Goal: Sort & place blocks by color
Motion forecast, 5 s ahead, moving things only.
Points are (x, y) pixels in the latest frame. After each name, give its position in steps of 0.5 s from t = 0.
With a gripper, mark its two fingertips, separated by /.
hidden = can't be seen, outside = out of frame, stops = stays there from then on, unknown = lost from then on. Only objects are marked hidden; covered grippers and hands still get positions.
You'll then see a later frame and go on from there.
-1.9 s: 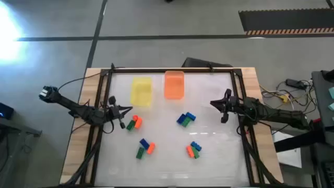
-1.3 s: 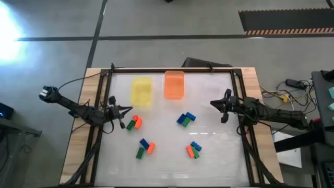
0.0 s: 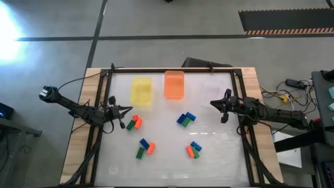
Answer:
robot's left gripper: (133, 108)/(133, 108) (133, 108)/(133, 108) (133, 108)/(133, 108) (133, 108)/(133, 108) (133, 108)/(133, 108) (133, 107)/(133, 107) (135, 109)/(135, 109) (139, 112)/(139, 112) (140, 112)/(140, 112) (140, 110)/(140, 110) (137, 103)/(137, 103)
robot's right gripper: (209, 105)/(209, 104) (209, 105)/(209, 104) (209, 105)/(209, 104) (209, 105)/(209, 104) (209, 105)/(209, 104) (209, 104)/(209, 104) (210, 100)/(210, 100) (212, 96)/(212, 95) (212, 94)/(212, 94) (214, 93)/(215, 92) (209, 92)/(210, 91)

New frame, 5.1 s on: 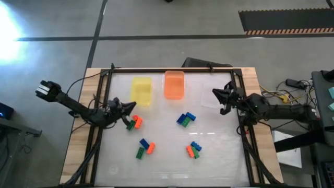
robot's right gripper: (207, 92)/(207, 91) (196, 96)/(197, 95) (188, 104)/(188, 103) (186, 107)/(186, 107) (195, 111)/(195, 110) (197, 111)/(198, 110) (194, 116)/(197, 111) (189, 117)/(190, 112) (189, 118)/(191, 113) (190, 116)/(190, 115) (190, 115)/(190, 115)

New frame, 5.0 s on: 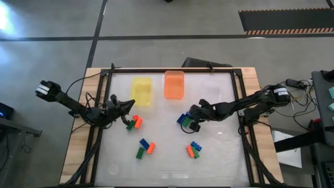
blue block: (190, 116) (190, 116) (190, 116) (190, 116) (189, 119) (186, 128) (185, 129) (185, 129) (185, 128) (183, 116) (176, 90)
green block: (186, 122) (186, 122) (186, 122) (187, 120) (182, 130) (170, 152) (169, 155) stops
robot's right gripper: (190, 115)/(190, 115) (190, 116)/(190, 115) (189, 119)/(191, 114) (189, 117)/(191, 114) (190, 115)/(190, 114) (187, 123)/(187, 122) (186, 132)/(185, 124) (186, 133)/(185, 124) (185, 130)/(185, 127) (184, 118)/(185, 114) (176, 89)/(177, 86)

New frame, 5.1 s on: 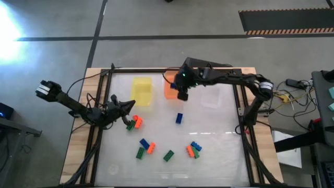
robot's left gripper: (135, 101)/(135, 101) (135, 101)/(135, 101) (135, 101)/(135, 101) (140, 102)/(140, 102) (148, 107)/(148, 107) (156, 114)/(156, 114) (146, 126)/(146, 126) (134, 130)/(134, 130) (135, 127)/(136, 128) (135, 123)/(140, 125) (138, 124)/(143, 126)
robot's right gripper: (176, 88)/(176, 84) (174, 86)/(175, 83) (175, 86)/(177, 81) (175, 100)/(175, 96) (179, 113)/(179, 109) (189, 109)/(189, 107) (194, 101)/(194, 99) stops

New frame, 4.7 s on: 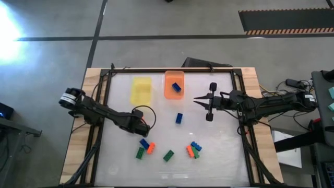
long orange block: (140, 123) hidden hidden (145, 122) (151, 103) (146, 87) (144, 84) hidden hidden hidden (141, 91)
robot's left gripper: (135, 123)/(140, 125) (138, 124)/(143, 127) (140, 124)/(142, 125) (144, 123)/(145, 125) (149, 104)/(150, 105) (140, 86)/(141, 87) (139, 87)/(141, 88) (139, 87)/(141, 89) (139, 90)/(143, 94) (140, 105)/(144, 110) (133, 120)/(137, 125)

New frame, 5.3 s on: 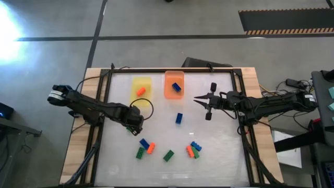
robot's left gripper: (130, 120)/(135, 125) (131, 114)/(138, 121) (130, 114)/(137, 121) (134, 115)/(140, 121) (135, 116)/(139, 120) (136, 117)/(139, 119) (148, 116)/(150, 120) (150, 95)/(152, 99) (138, 79)/(142, 81) stops

